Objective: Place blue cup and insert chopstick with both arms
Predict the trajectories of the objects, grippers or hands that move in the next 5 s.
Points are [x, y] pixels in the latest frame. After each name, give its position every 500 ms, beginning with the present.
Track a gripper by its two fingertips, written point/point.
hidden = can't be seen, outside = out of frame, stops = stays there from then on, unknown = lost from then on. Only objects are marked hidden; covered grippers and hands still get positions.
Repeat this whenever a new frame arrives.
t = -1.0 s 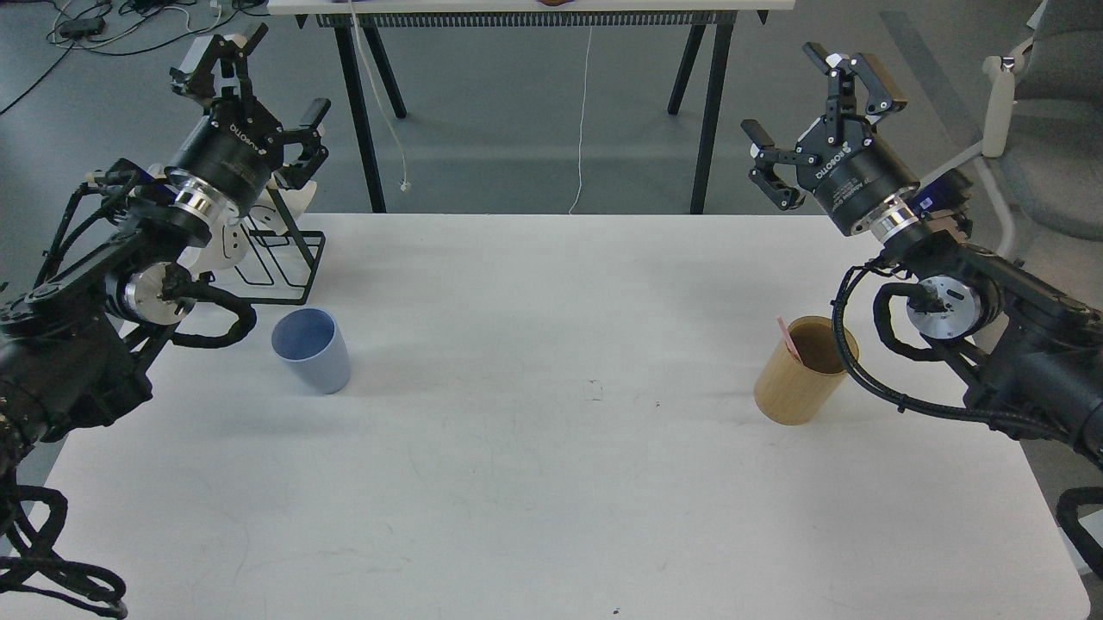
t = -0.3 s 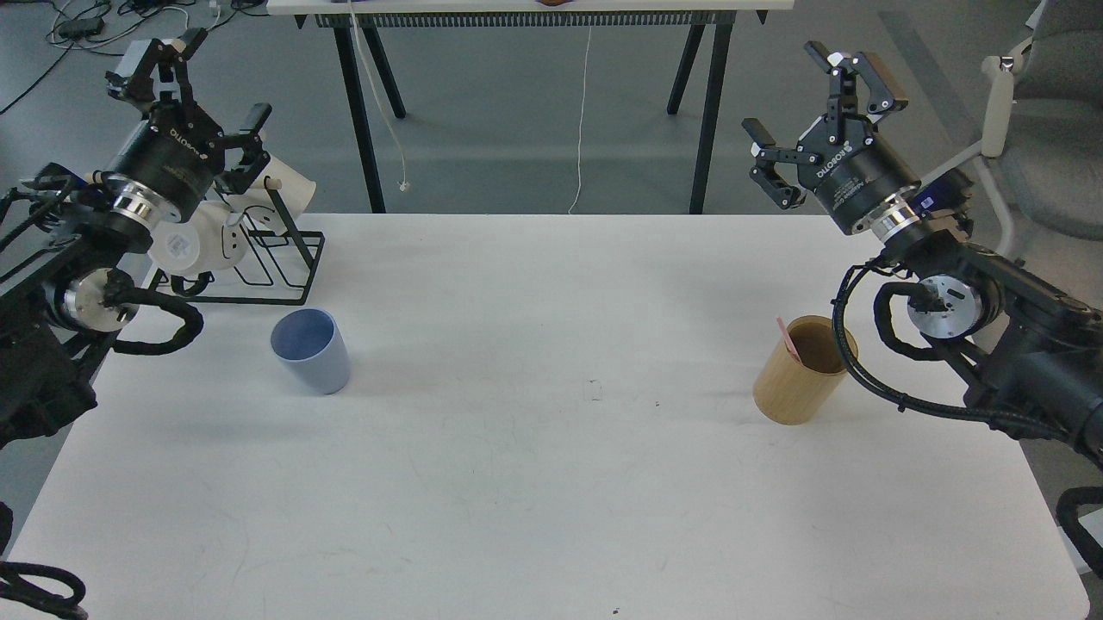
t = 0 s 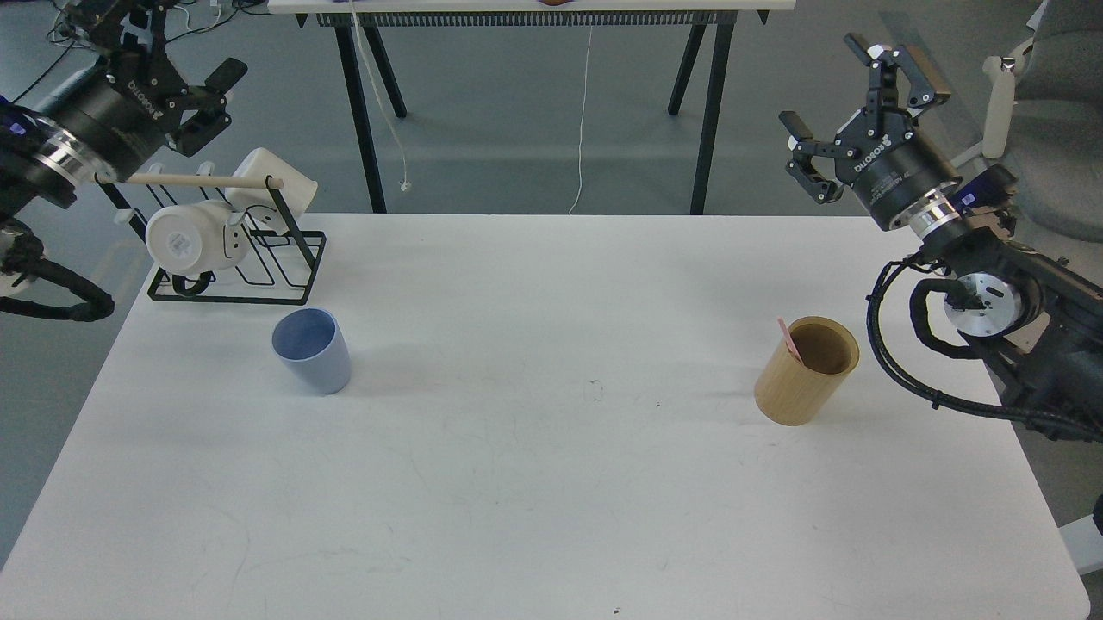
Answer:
blue cup: [312, 350] [312, 350] [312, 350] [312, 350] [317, 351] [349, 301] [512, 298] [522, 328] [557, 347] [555, 360] [555, 360]
robot's left gripper: outside/[244, 71] [290, 258]/[238, 258] [304, 308]/[251, 301] [311, 331]/[269, 324] [294, 331]/[294, 331] [322, 275]/[322, 275] [491, 267]/[491, 267] [504, 295]/[504, 295] [543, 313]/[543, 313] [547, 331]/[536, 319] [556, 331]/[513, 298]
robot's right gripper: [849, 43]/[788, 113] [885, 68]/[823, 135] [887, 81]/[826, 147] [908, 85]/[845, 150] [919, 93]/[855, 157] [983, 72]/[908, 137] outside/[1084, 151] outside/[1068, 166] outside/[1065, 168] outside/[1054, 169] outside/[1022, 169]

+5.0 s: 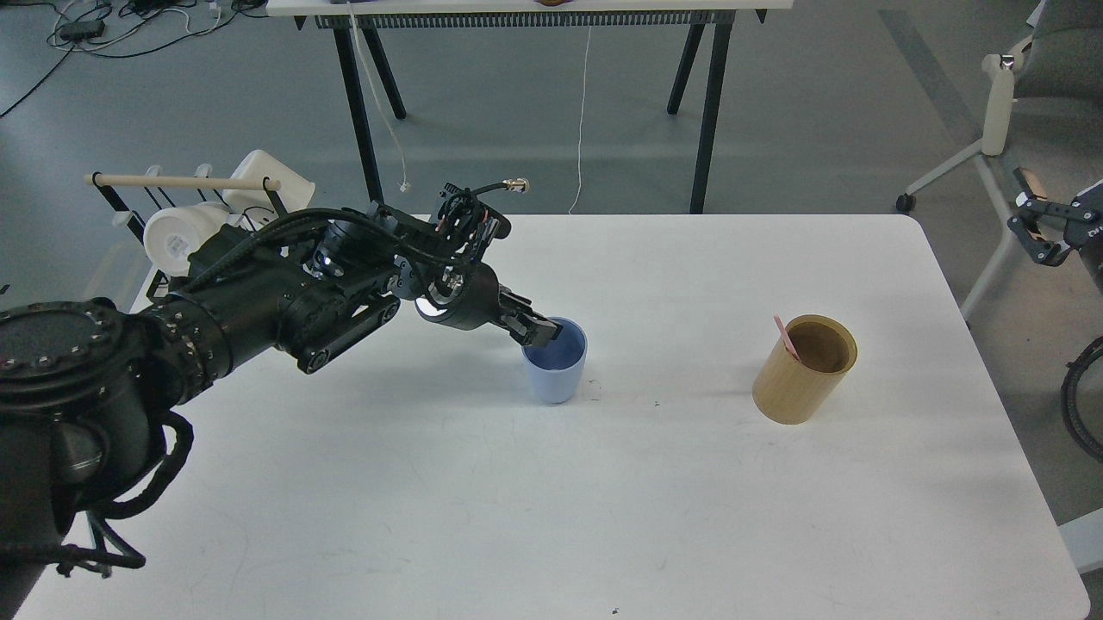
pink chopstick: [800, 360] [800, 360] [800, 360] [800, 359] [806, 349] [811, 340] [851, 259] [720, 201] [592, 257] [568, 316] [553, 319]
robot's left gripper: [556, 329]/[512, 297] [545, 150]/[514, 191] [508, 64]/[506, 131] [503, 85]/[501, 150] [492, 93]/[490, 156] [488, 98]/[485, 161] [488, 99]/[486, 162] [450, 138]/[449, 197] [430, 138]/[430, 198] stops
robot's right gripper: outside/[1019, 170] [936, 182]/[941, 231] [895, 295]/[949, 250] [839, 351]/[881, 305] [768, 332]/[786, 316] [776, 318]/[776, 318] [859, 225]/[859, 224] [727, 155]/[727, 155] [588, 220]/[588, 220] [550, 293]/[586, 263] [559, 192]/[599, 181]

